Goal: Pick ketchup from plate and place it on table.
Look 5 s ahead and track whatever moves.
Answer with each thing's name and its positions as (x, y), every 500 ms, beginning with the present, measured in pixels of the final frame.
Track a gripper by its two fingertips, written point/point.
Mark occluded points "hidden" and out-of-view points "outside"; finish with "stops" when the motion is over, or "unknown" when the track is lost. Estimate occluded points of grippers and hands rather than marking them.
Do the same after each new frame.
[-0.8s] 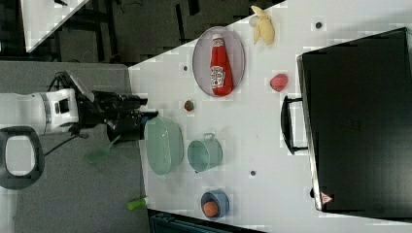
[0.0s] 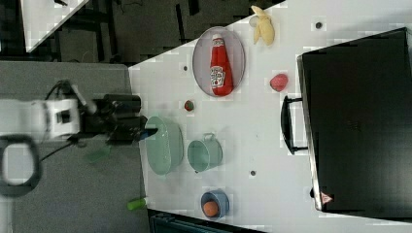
red ketchup bottle: (221, 66) (221, 65) (220, 63) (220, 62) (215, 59) (211, 56) (206, 59) (200, 65) (210, 80) (220, 95) (230, 107)
black robot gripper: (147, 120)/(158, 131) (172, 105)/(182, 113) (198, 90)/(206, 96) (223, 75)/(230, 79) (224, 71)/(231, 74) (223, 67)/(230, 70) (220, 70)/(227, 74) (213, 77)/(220, 81) (222, 96)/(230, 99) (232, 115)/(240, 116) (238, 128)/(247, 128)

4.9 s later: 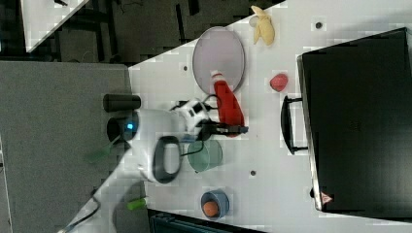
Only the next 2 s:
red ketchup bottle: (228, 106) (239, 110) (250, 114) stops
black robot gripper: (239, 129)/(248, 129) (235, 123)/(244, 122) (231, 117)/(240, 115) (185, 93)/(199, 101) (145, 74)/(164, 91)

